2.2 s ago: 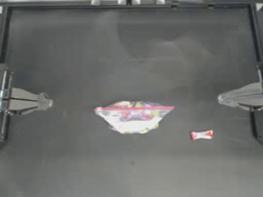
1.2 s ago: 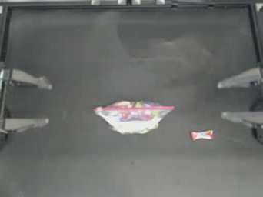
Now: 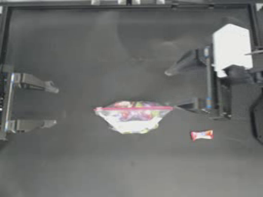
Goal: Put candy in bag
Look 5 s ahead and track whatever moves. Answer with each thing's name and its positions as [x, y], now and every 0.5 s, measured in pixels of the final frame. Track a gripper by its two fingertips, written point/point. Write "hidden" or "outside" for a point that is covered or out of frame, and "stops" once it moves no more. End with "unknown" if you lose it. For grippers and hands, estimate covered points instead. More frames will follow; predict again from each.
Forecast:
left gripper: [58, 91]/[56, 122] [58, 91]/[57, 121] [57, 92]/[56, 121] [55, 93]/[54, 121] [53, 94]/[52, 122] stops
right gripper: [165, 73]/[173, 107] [140, 73]/[145, 104] [117, 76]/[119, 105] [102, 87]/[104, 114] [96, 94]/[99, 117] [94, 100]/[97, 121] [95, 101]/[97, 121] [96, 101]/[98, 119] [97, 102]/[99, 118] [98, 102]/[100, 117] [99, 103]/[101, 117]

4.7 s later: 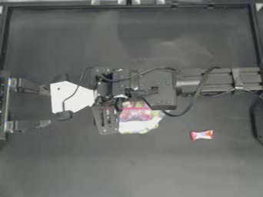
left gripper: [52, 94]/[51, 122] [52, 94]/[51, 122] [52, 94]/[51, 122] [52, 94]/[51, 122] [52, 94]/[51, 122] [52, 94]/[51, 122] [52, 95]/[51, 122] [51, 95]/[50, 122] [51, 95]/[51, 122] [56, 96]/[56, 122] [67, 97]/[68, 122]
right gripper: [99, 102]/[100, 117] [99, 104]/[101, 116] [100, 105]/[101, 115] [100, 106]/[101, 113] [100, 108]/[101, 112] [101, 108]/[101, 111] [101, 109]/[101, 111] [102, 108]/[103, 110] [106, 108]/[106, 110] [113, 109]/[113, 111] [119, 110]/[119, 112]

